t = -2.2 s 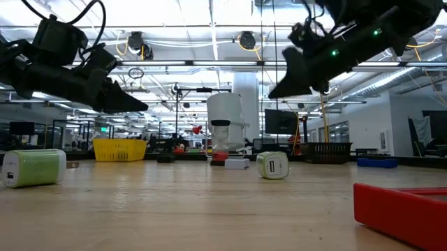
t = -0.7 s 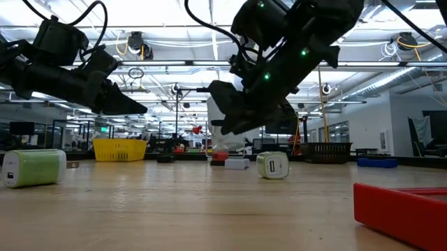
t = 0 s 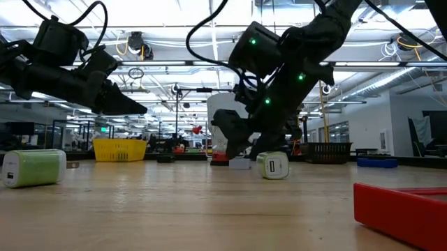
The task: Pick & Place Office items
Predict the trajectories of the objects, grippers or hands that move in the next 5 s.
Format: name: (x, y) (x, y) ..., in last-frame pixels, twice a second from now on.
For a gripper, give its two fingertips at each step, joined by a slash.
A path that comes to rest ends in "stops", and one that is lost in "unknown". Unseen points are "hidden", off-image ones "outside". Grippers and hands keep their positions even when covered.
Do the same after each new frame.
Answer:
small grey-white box: (240, 164) (254, 163) (258, 164) hidden hidden (311, 128) (322, 135) hidden hidden hidden hidden
robot's right gripper: (232, 159)/(254, 158) (244, 154)/(266, 152) (250, 163)/(268, 162) (253, 166)/(265, 165) (274, 135)/(285, 134) (310, 132)/(322, 130) (324, 142)/(336, 140) (321, 147)/(332, 146) (321, 148)/(337, 146) (300, 118)/(307, 118) (283, 107)/(285, 107)

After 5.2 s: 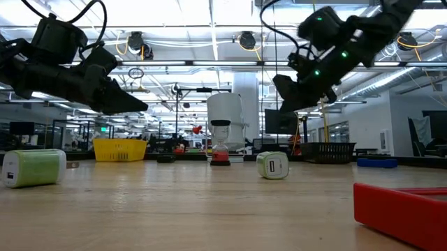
green and white USB charger: (36, 168) (36, 168) (36, 168) (36, 168) (36, 168) (36, 168) (36, 168) (36, 167) (46, 166) (55, 165) (60, 165)
robot's left gripper: (148, 107)/(147, 106) (150, 103)/(150, 102) (146, 92)/(145, 91) (124, 71)/(116, 67) (104, 66)/(92, 62) (82, 112)/(46, 99) (58, 108)/(14, 91) (64, 136)/(34, 130) (57, 154)/(28, 158) (74, 148)/(48, 153) (79, 158)/(53, 164)
robot's right gripper: (282, 110)/(283, 110) (288, 81)/(288, 82) stops

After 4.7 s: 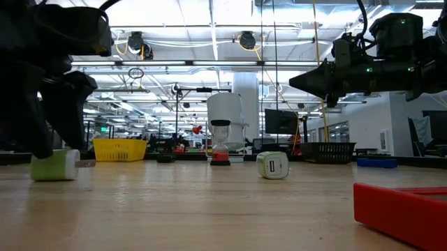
green and white USB charger: (57, 165) (61, 165) (94, 108) (119, 93) hidden hidden hidden hidden hidden hidden hidden
robot's left gripper: (80, 147)/(45, 152) (76, 166)/(54, 171) (102, 113)/(94, 114) (122, 96)/(126, 98) (117, 125)/(123, 128) (113, 143)/(119, 145) (110, 135)/(122, 138) (137, 121)/(141, 120) (154, 108)/(154, 108) (148, 102)/(148, 102) (149, 101)/(148, 101)
robot's right gripper: (290, 80)/(290, 81) (290, 80)/(290, 81) (290, 81)/(290, 82) (290, 81)/(290, 82) (290, 81)/(290, 82) (290, 81)/(290, 82) (290, 81)/(290, 82) (290, 81)/(290, 82) (290, 81)/(290, 82) (268, 102)/(268, 102) (278, 93)/(279, 93)

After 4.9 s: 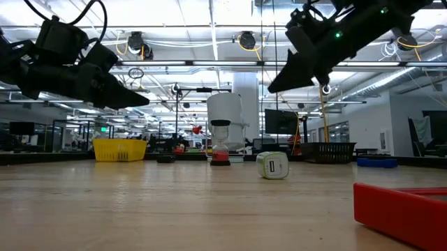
flat blue plastic item: (377, 163) (377, 163) (377, 163) (377, 163) (377, 163) (377, 163) (377, 163) (373, 161) (352, 151) (332, 140) (319, 134)
robot's right gripper: (269, 89)/(270, 89) (343, 118)/(344, 118) (369, 139)/(370, 138) (361, 151)/(362, 151) (362, 144)/(365, 145) (386, 146)/(399, 148) (372, 151)/(386, 152) (376, 165)/(385, 163) (352, 141)/(362, 143) (317, 123)/(328, 124) (315, 139)/(326, 139)

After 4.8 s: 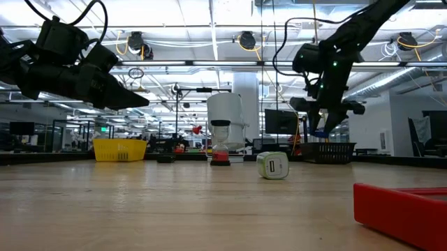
robot's left gripper: (149, 102)/(148, 101) (149, 102)/(148, 101) (149, 102)/(148, 101) (149, 102)/(148, 101) (147, 104)/(145, 103) (149, 97)/(149, 97) (156, 109)/(156, 109) (156, 112)/(156, 112) stops
robot's right gripper: (313, 133)/(323, 134) (317, 141)/(328, 141) (321, 148)/(333, 148) (312, 135)/(326, 136) (295, 109)/(297, 109) (271, 89)/(272, 89) (243, 88)/(248, 91) (223, 98)/(238, 105) (212, 116)/(229, 121) stops

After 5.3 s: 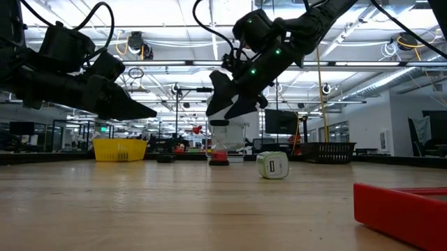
hourglass with red sand: (219, 143) (219, 143) (219, 143) (221, 143) (228, 137) (277, 95) (369, 112) (427, 123) (429, 132) (423, 137) (423, 137)
robot's right gripper: (209, 113)/(226, 117) (209, 118)/(227, 121) (208, 129)/(224, 130) (213, 130)/(225, 132) (218, 126)/(226, 127) (267, 87)/(273, 90) (359, 87)/(356, 95) (421, 92)/(408, 100) (430, 102)/(414, 110) (439, 101)/(420, 115) (400, 58)/(389, 84)

